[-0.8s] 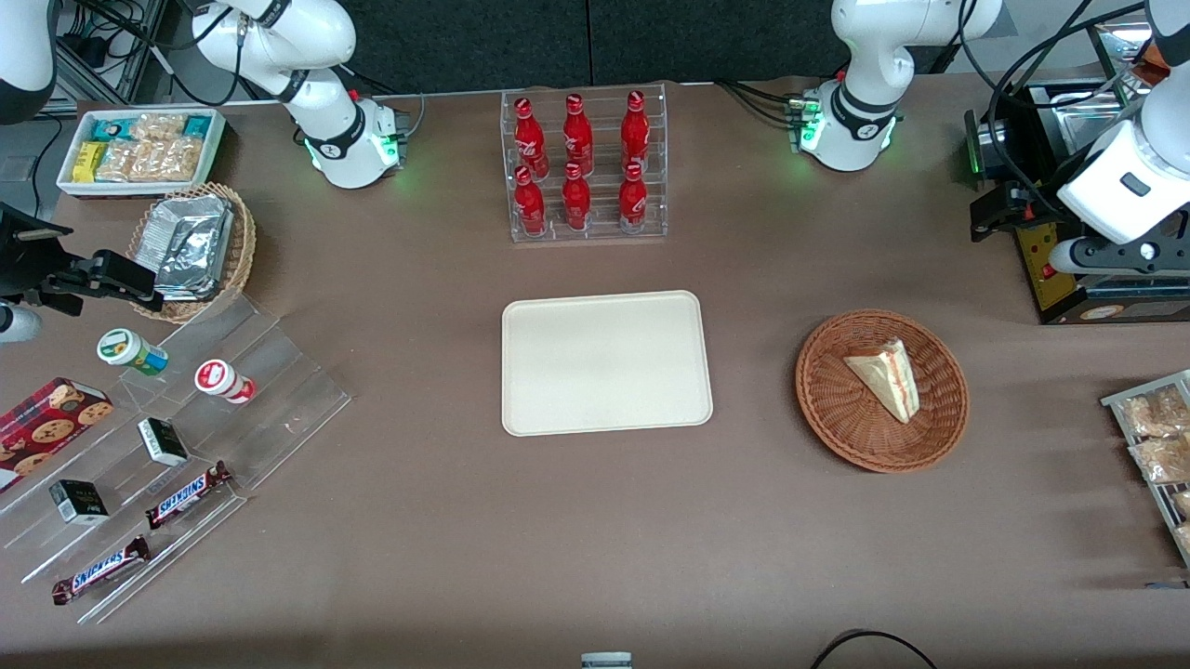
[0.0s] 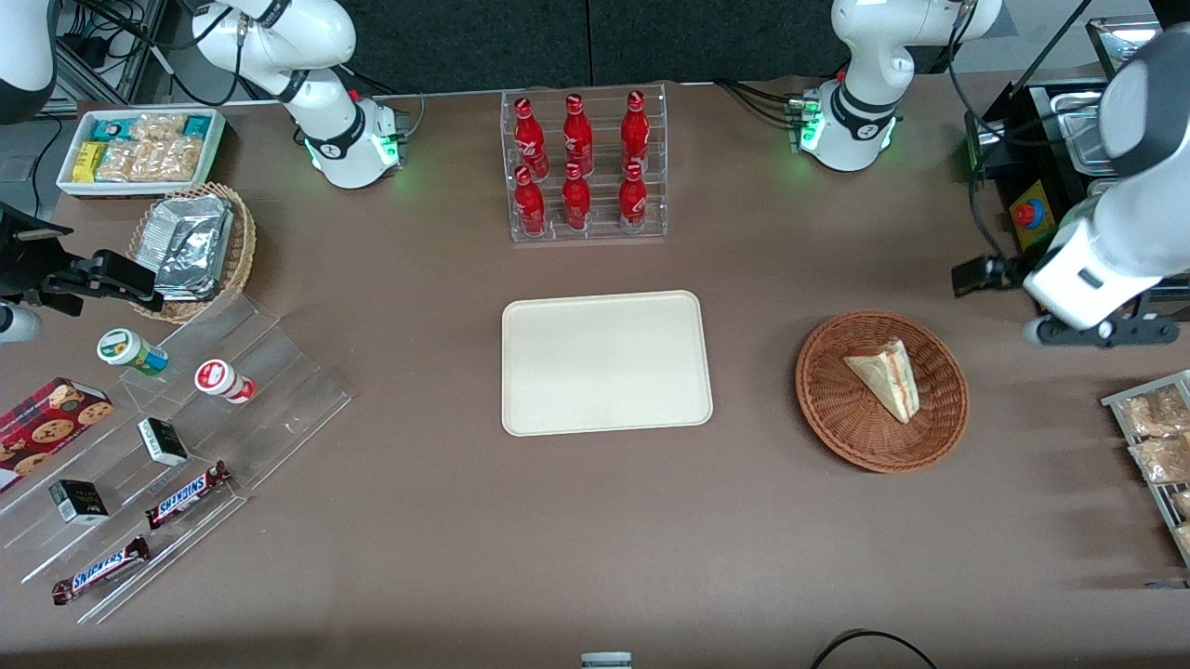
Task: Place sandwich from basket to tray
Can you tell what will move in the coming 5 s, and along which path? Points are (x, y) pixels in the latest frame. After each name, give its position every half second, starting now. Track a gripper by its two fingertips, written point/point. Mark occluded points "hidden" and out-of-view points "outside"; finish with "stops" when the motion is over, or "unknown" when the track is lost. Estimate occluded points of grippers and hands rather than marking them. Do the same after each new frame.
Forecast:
triangular wrapped sandwich: (887, 377) (887, 377) (887, 377) (887, 377) (887, 377) (896, 371) (875, 357) (823, 335) (722, 338) (638, 347) (607, 349)
gripper: (960, 289)/(1033, 288) (912, 351)/(967, 331) (881, 362)/(924, 336) (873, 368)/(915, 342) (868, 373)/(906, 349) (879, 366)/(892, 358) (909, 327)/(917, 322) (837, 302)/(846, 299) (714, 292)/(724, 291) (619, 319)/(628, 319) (603, 322)/(611, 321)

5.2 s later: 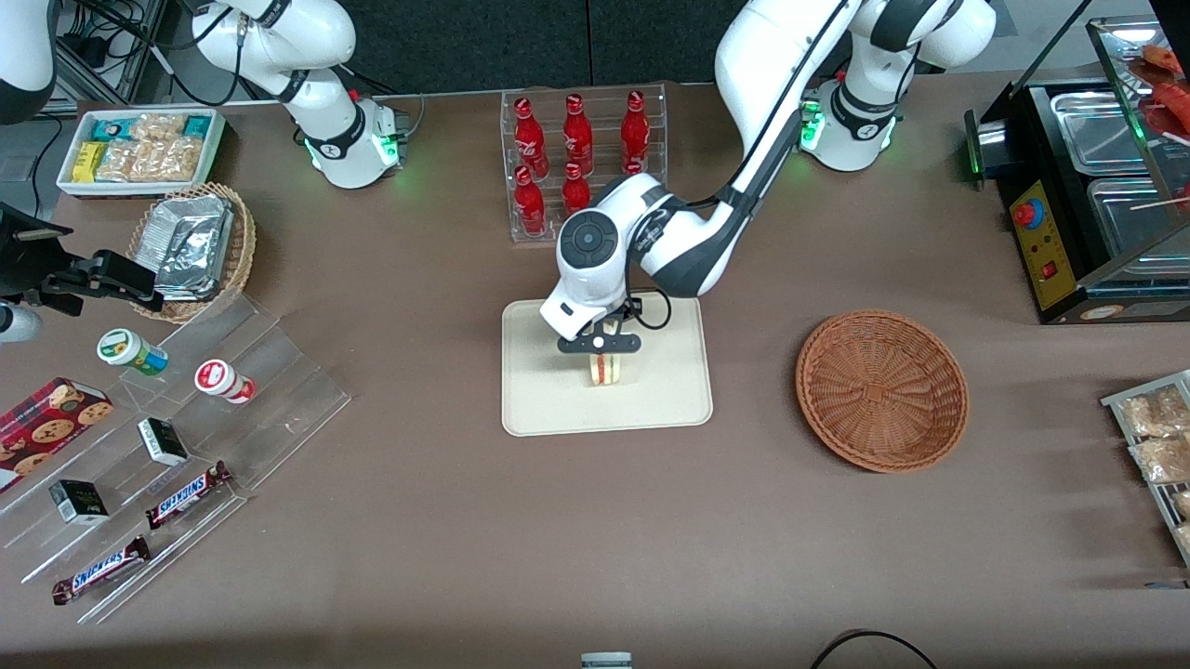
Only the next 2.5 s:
gripper: (599, 324)/(608, 323) (600, 327)/(610, 327) (584, 332)/(626, 328) (650, 306)/(709, 289) (759, 281)/(825, 260) (876, 262)/(949, 250)

